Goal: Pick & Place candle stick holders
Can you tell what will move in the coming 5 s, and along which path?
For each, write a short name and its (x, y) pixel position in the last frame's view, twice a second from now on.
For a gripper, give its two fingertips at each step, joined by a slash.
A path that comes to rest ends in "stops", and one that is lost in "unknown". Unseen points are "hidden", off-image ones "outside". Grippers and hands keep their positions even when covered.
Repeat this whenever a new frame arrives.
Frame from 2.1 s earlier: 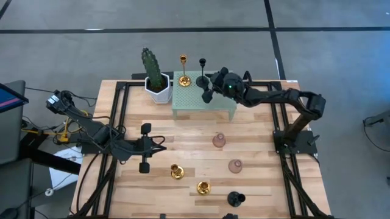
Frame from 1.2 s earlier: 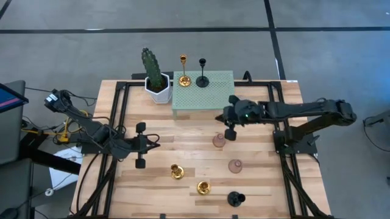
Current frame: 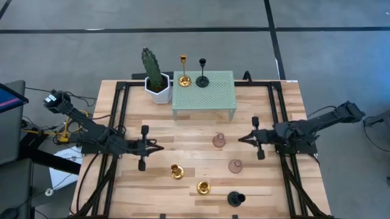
robot's left gripper: (164, 148)/(164, 148) (159, 136)/(159, 136) (156, 142)/(156, 142) stops
robot's right gripper: (238, 140)/(238, 140) (242, 137)/(242, 137) (242, 136)/(242, 136) (242, 136)/(242, 136) (239, 138)/(239, 138) (234, 140)/(234, 140) (231, 139)/(231, 138) (226, 143)/(226, 135) (217, 142)/(219, 133) (215, 141)/(216, 134) (214, 139)/(214, 134)

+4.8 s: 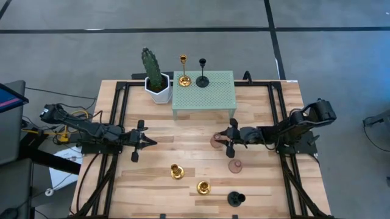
pink glass candle holder: (216, 141) (214, 139) (215, 127) (218, 106) (222, 86) (223, 80) stops
robot's right gripper: (215, 140)/(215, 135) (213, 137)/(214, 132) (214, 125)/(215, 120) (218, 100)/(220, 95) (222, 80)/(225, 77) (221, 76)/(224, 73) (222, 75)/(225, 72) (222, 76)/(225, 72) (220, 77)/(225, 71) (224, 71)/(229, 65) (237, 95)/(239, 92)

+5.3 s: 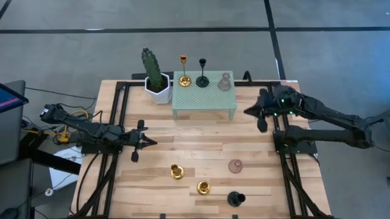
gold candlestick holder: (177, 172) (177, 172) (177, 172) (177, 172) (177, 172) (177, 172) (177, 172) (177, 171) (178, 169) (179, 162) (180, 145)
robot's left gripper: (157, 143)/(157, 144) (158, 150)/(158, 150) (163, 157)/(163, 157) (167, 157)/(166, 162) (174, 159)/(172, 164) (175, 164)/(172, 170) (179, 168)/(176, 175) (181, 171)/(179, 175) (181, 172)/(180, 172) (183, 163)/(183, 164) (183, 149)/(183, 150)
robot's right gripper: (244, 113)/(244, 112) (240, 128)/(240, 128) (238, 129)/(238, 129) (238, 126)/(238, 126) (242, 124)/(242, 124) (248, 124)/(248, 124) stops

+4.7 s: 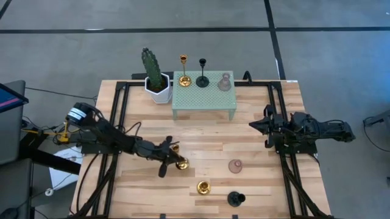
gold candlestick holder: (180, 158) (180, 133) (180, 109) (177, 94) (176, 89) stops
robot's left gripper: (184, 160)/(184, 160) (182, 137)/(182, 137) (184, 108)/(184, 108) (179, 91)/(179, 91) (179, 88)/(179, 88) (179, 87)/(180, 87) (179, 86)/(180, 88) (181, 88)/(183, 91) (177, 85)/(182, 91) (173, 89)/(177, 94) (173, 134)/(173, 136)

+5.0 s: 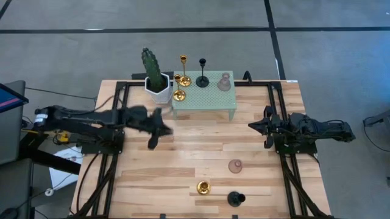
gold candlestick holder: (204, 187) (204, 187) (204, 187) (204, 187) (204, 187) (204, 187) (204, 187) (204, 187) (205, 185) (205, 176) (202, 151)
robot's left gripper: (173, 130)/(173, 132) (178, 166)/(178, 167) (196, 172)/(194, 174) (198, 178)/(195, 184) (205, 181)/(201, 188) (206, 184)/(202, 191) (207, 182)/(204, 188) (209, 186)/(207, 190) (209, 185)/(209, 185) (211, 181)/(211, 181) (207, 152)/(207, 153)

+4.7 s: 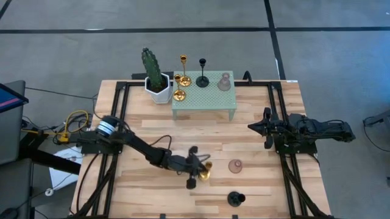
gold candlestick holder: (205, 172) (200, 137) (196, 102) (195, 97) (194, 92) stops
robot's left gripper: (210, 171)/(210, 172) (205, 133)/(205, 134) (198, 99)/(199, 99) (195, 87)/(196, 87) (196, 87)/(196, 88) (196, 87)/(199, 89) (197, 87)/(199, 90) (195, 86)/(199, 90) (194, 89)/(200, 96) (186, 101)/(191, 109) (190, 112)/(193, 121)

